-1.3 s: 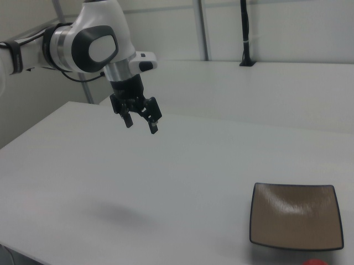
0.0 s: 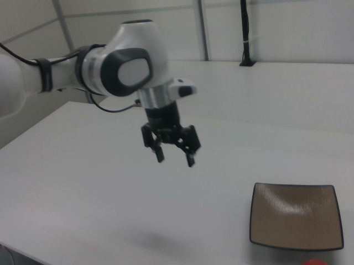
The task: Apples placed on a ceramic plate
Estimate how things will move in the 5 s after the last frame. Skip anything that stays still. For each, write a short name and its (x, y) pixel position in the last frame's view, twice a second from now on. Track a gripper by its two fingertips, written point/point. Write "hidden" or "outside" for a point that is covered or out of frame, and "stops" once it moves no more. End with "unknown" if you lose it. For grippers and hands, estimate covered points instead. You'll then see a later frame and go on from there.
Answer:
red apple: (315, 264) (315, 264) (315, 264) (315, 264) (314, 264) (315, 263) (318, 255) (316, 236) (309, 213) (305, 214) (301, 215)
gripper: (192, 165)/(164, 162) (250, 202)/(214, 199) (287, 232)/(246, 229) outside outside outside outside (338, 233)/(306, 230) (327, 210)/(289, 205) (316, 208)/(281, 201) (269, 191)/(239, 177)

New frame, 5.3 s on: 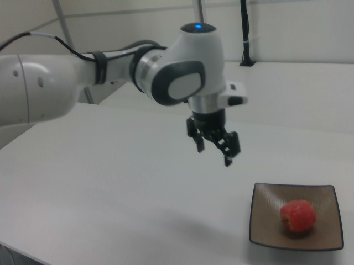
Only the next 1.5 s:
gripper: (230, 166)/(204, 153) (175, 136)/(149, 128) (142, 130)/(119, 125) (147, 135)/(123, 130)

